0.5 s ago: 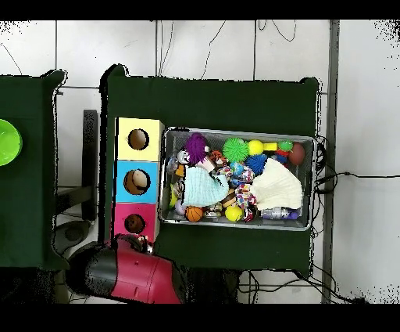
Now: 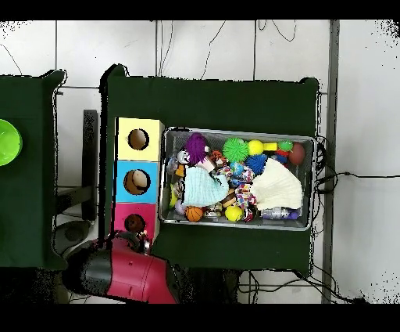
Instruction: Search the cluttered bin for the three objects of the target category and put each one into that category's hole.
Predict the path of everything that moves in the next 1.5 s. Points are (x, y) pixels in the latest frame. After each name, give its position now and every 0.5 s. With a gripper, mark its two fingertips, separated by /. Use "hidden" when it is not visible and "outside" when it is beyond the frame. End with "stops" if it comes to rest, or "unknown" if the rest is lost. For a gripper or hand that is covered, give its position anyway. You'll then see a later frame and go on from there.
small yellow and pink toy: (143, 235) (144, 226) (144, 223) (137, 221)
green plastic bowl: (1, 142) (1, 142) (1, 145) (3, 158)
gripper: (143, 237)/(144, 238) (146, 227)/(147, 227) (147, 221)/(148, 222) (140, 218)/(141, 218)

